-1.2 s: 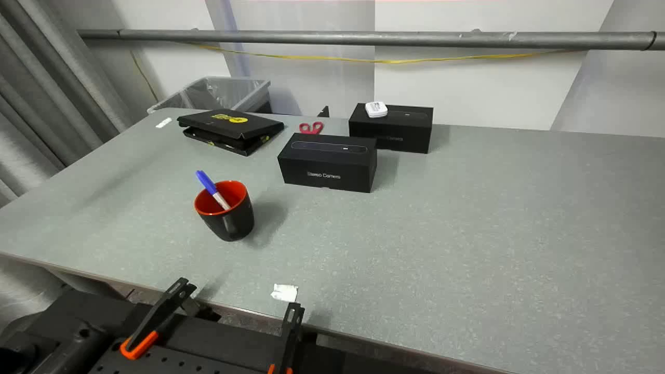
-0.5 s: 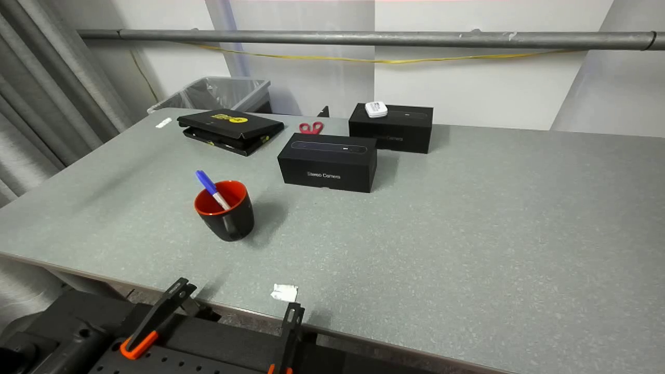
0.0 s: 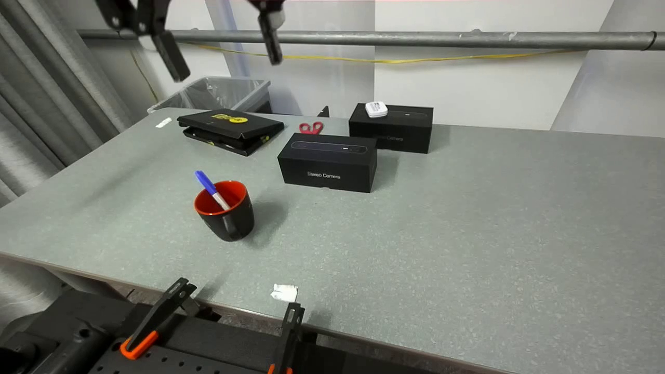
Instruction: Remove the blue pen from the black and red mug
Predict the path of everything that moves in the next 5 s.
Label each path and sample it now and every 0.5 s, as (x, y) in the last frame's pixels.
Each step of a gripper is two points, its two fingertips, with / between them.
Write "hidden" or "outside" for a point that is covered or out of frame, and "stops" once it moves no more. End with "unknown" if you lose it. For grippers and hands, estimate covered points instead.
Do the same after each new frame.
blue-capped pen: (217, 196) (217, 196) (217, 196) (217, 196) (217, 196) (217, 196) (217, 196) (217, 196) (217, 193) (217, 179) (250, 191)
gripper: (277, 58)/(190, 75) (248, 89)/(168, 110) (242, 108)/(168, 126) (227, 152)/(167, 168) (229, 160)/(174, 174) (228, 162)/(173, 178) (225, 170)/(172, 189) (222, 174)/(179, 190) (212, 182)/(198, 187) (211, 172)/(203, 175) (228, 124)/(219, 127)

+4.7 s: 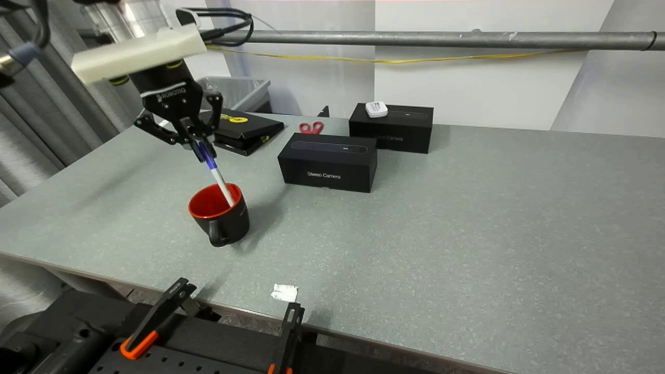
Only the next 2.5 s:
blue-capped pen: (217, 175) (266, 200) (310, 222) (320, 230) (329, 238) (335, 242)
gripper: (213, 155)/(205, 158) (249, 124)/(239, 127) (314, 200)/(305, 201) (329, 209)/(316, 210) (347, 191)/(308, 193) (351, 185)/(305, 187)

